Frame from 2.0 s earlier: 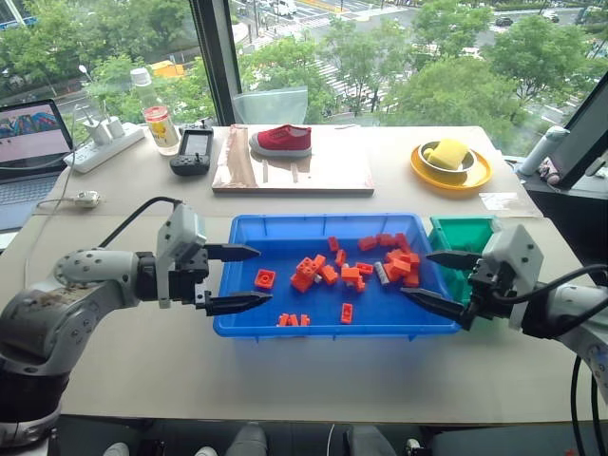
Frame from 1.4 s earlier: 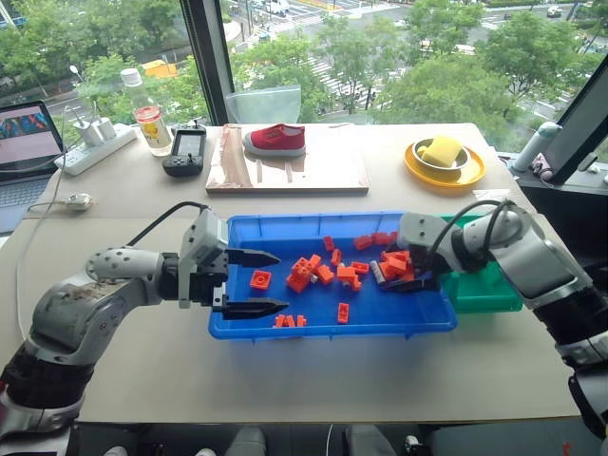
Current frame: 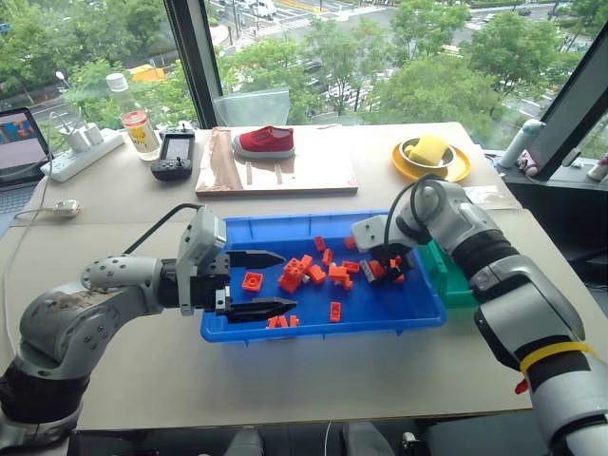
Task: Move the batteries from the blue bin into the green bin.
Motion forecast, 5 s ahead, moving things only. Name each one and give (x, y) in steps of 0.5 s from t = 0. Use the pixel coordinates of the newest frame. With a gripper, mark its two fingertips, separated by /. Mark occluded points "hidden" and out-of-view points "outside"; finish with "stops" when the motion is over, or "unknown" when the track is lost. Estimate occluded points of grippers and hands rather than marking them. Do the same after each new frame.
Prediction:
gray battery: (367, 271) (389, 249) (417, 222) (471, 201) hidden hidden hidden hidden hidden hidden hidden
red toy brick: (337, 273) (340, 273) (344, 273) (347, 274) (348, 274) (349, 274) (347, 273) (345, 272) (349, 274) (377, 286) (405, 297)
left gripper: (285, 260)/(297, 303) (286, 260)/(299, 302) (286, 259)/(300, 301) (287, 258)/(300, 300) (281, 252)/(296, 294) (276, 246)/(291, 287) (273, 243)/(290, 283) (276, 245)/(293, 284) (276, 247)/(292, 286) (273, 249)/(289, 289) (270, 252)/(286, 292)
right gripper: (362, 256)/(371, 283) (387, 236)/(390, 263) (418, 208)/(415, 238) (477, 186)/(463, 216) (428, 210)/(413, 241) (379, 233)/(364, 267) (351, 250)/(334, 283) (345, 258)/(331, 285) (348, 262)/(340, 276) (370, 247)/(356, 271) (393, 232)/(372, 267)

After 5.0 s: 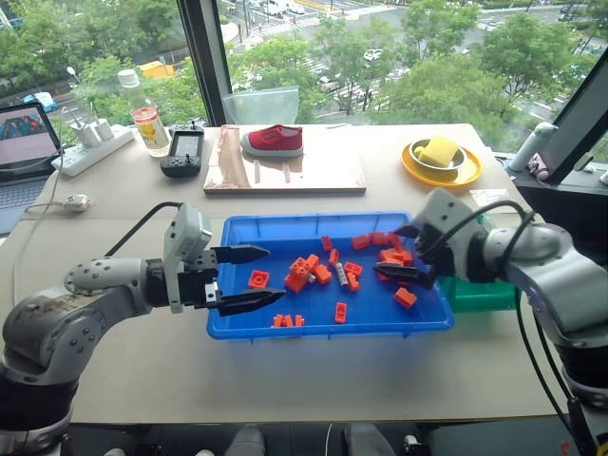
gray battery: hidden hidden hidden hidden hidden (463, 270) (463, 270) hidden (465, 250) (462, 249) (460, 248)
gray battery: (341, 275) (339, 274) (336, 274) (336, 274) (343, 262) (471, 194) (466, 260) (480, 282) stops
left gripper: (270, 252)/(286, 292) (270, 255)/(288, 294) (270, 254)/(288, 294) (269, 252)/(288, 292) (270, 253)/(289, 293) (269, 255)/(288, 294) (275, 257)/(293, 298) (225, 247)/(246, 282) (206, 238)/(229, 274) (210, 237)/(233, 272) (214, 236)/(237, 271)
right gripper: (393, 232)/(372, 267) (344, 253)/(344, 289) (333, 256)/(338, 289) (333, 261)/(337, 287) (341, 249)/(343, 276) (477, 181)/(454, 209) (495, 224)/(465, 252) (360, 210)/(341, 250) (308, 256)/(295, 289) (303, 261)/(292, 283) (298, 266)/(288, 276)

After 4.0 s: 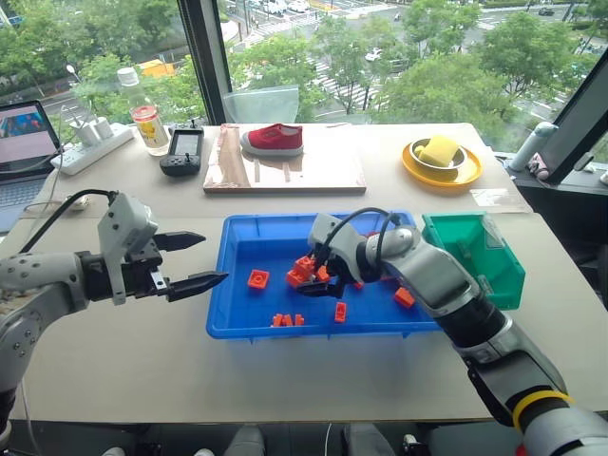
stack of red toy bricks: (299, 273) (297, 276) (295, 280) (295, 281) (295, 281) (295, 281) (320, 271) (351, 258) (365, 246) (360, 245) (355, 244)
red toy brick: (322, 274) hidden hidden hidden hidden (320, 275) (322, 278) (324, 283) (323, 287) hidden hidden
left gripper: (206, 238)/(229, 274) (210, 237)/(233, 272) (214, 236)/(237, 271) (214, 236)/(237, 271) (214, 236)/(237, 272) (215, 237)/(237, 273) (215, 237)/(238, 273) (215, 238)/(237, 273) (215, 238)/(237, 274) (217, 238)/(240, 273) (220, 238)/(243, 272)
right gripper: (308, 256)/(295, 289) (303, 261)/(292, 283) (298, 266)/(288, 276) (300, 264)/(287, 277) (301, 261)/(286, 278) (303, 258)/(285, 279) (330, 251)/(311, 269) (363, 242)/(343, 257) (389, 234)/(365, 256) (348, 250)/(330, 272) (306, 267)/(296, 288)

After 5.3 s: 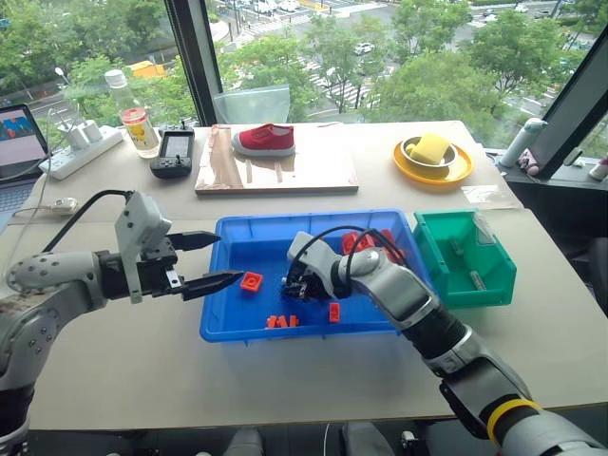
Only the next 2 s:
gray battery: (294, 282) (334, 207) (375, 197) (418, 230) (461, 263)
left gripper: (221, 237)/(244, 272) (221, 237)/(244, 272) (224, 237)/(247, 271) (229, 235)/(251, 270) (234, 234)/(255, 269)
right gripper: (289, 276)/(282, 291) (327, 201)/(322, 210) (352, 180)/(344, 192) (367, 195)/(355, 216) (383, 211)/(366, 240)

